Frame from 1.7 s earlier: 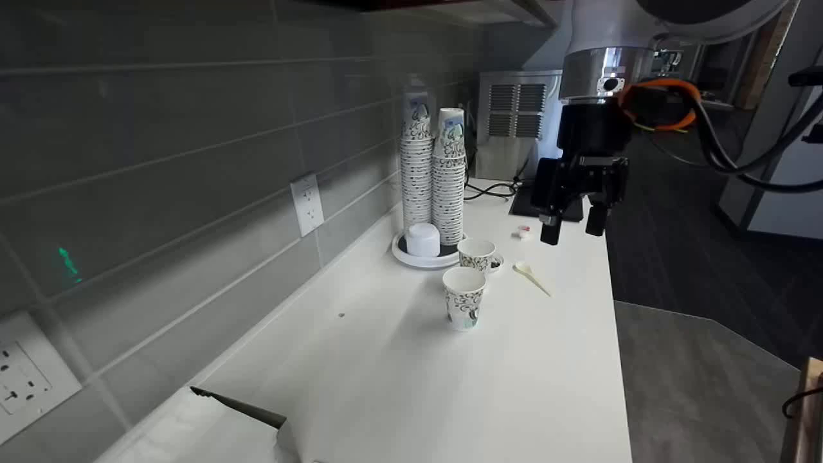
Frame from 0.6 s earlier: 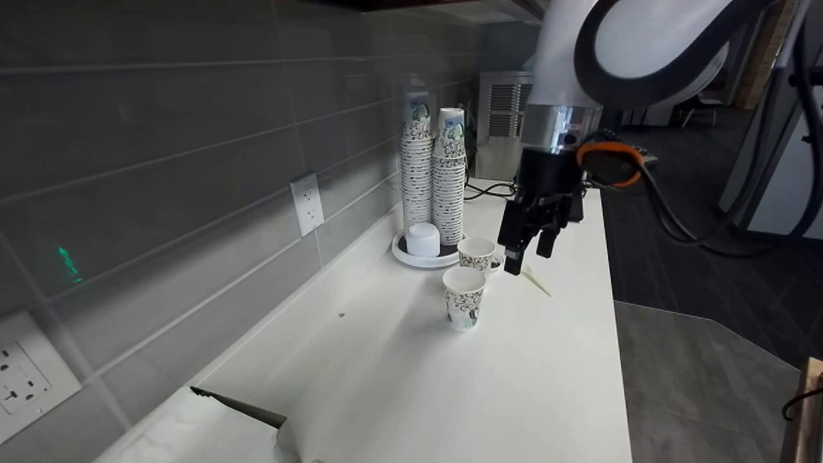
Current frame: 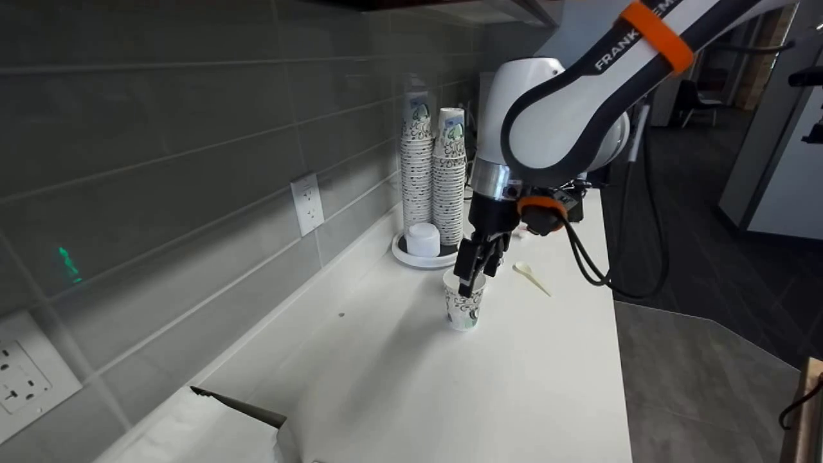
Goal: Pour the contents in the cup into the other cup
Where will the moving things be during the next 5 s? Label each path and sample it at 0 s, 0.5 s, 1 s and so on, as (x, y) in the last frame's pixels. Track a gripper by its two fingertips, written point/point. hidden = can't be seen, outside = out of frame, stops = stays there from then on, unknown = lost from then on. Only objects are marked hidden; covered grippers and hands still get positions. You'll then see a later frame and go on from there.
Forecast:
patterned paper cup: (464, 298) (464, 298) (464, 298) (464, 299) (465, 292) (465, 271) (471, 253) (484, 243) (488, 240) (484, 238) (477, 234)
gripper: (489, 275)/(466, 294) (469, 281)/(448, 303) (461, 291)/(444, 310) (459, 301)/(452, 309) (456, 296)/(455, 298) (452, 267)/(451, 268) (467, 235)/(465, 235) (485, 227)/(485, 226) (493, 223)/(492, 222) (491, 221)/(490, 221) (484, 216)/(483, 215)

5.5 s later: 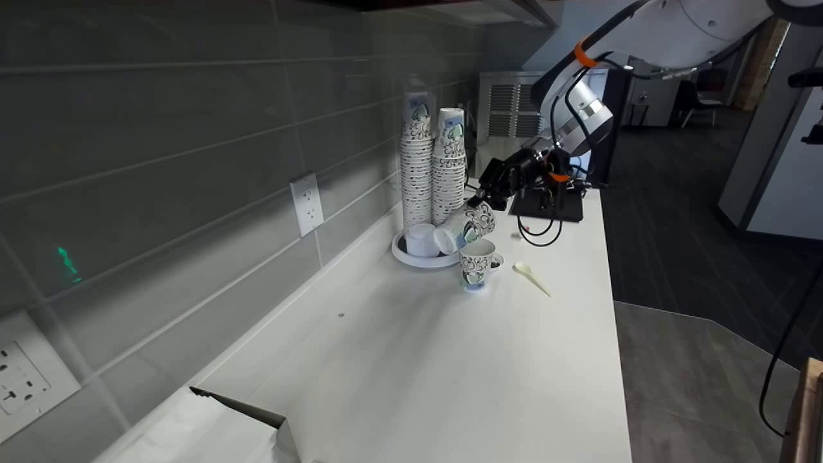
patterned paper cup: (464, 228) (457, 223) (460, 212) (460, 209) (458, 209) (458, 204) (455, 202) (451, 200) (448, 224) (445, 252) (441, 256)
gripper: (473, 211)/(473, 209) (467, 209)/(467, 208) (473, 199)/(473, 197) (472, 195)/(472, 194) (472, 198)/(472, 196) (474, 193)/(474, 191) (477, 189)/(478, 187) (465, 188)/(465, 186) (449, 196)/(448, 194) (451, 235)/(450, 235) (442, 240)/(441, 239)

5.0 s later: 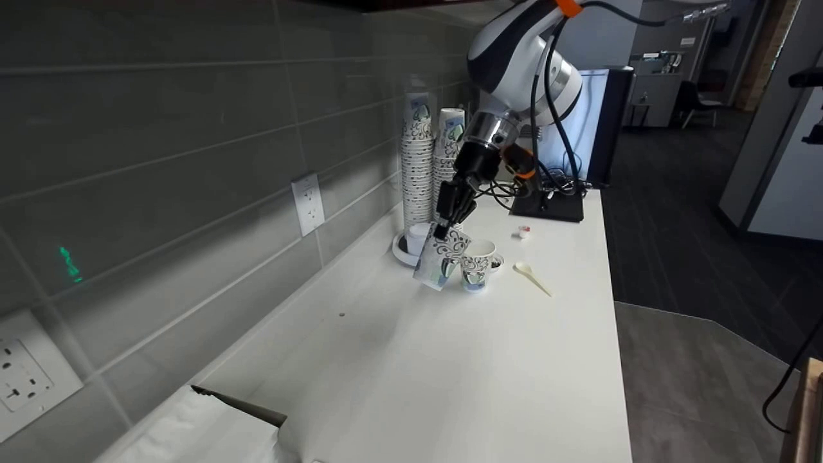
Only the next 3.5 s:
patterned paper cup: (441, 256) (444, 257) (448, 263) (451, 271) (454, 278) (453, 282) stops
gripper: (442, 240)/(441, 239) (446, 241)/(445, 240) (451, 253)/(450, 253) (450, 266)/(449, 267) (447, 277)/(446, 279) (449, 282)/(446, 288) (458, 254)/(445, 275) (522, 227)/(506, 253)

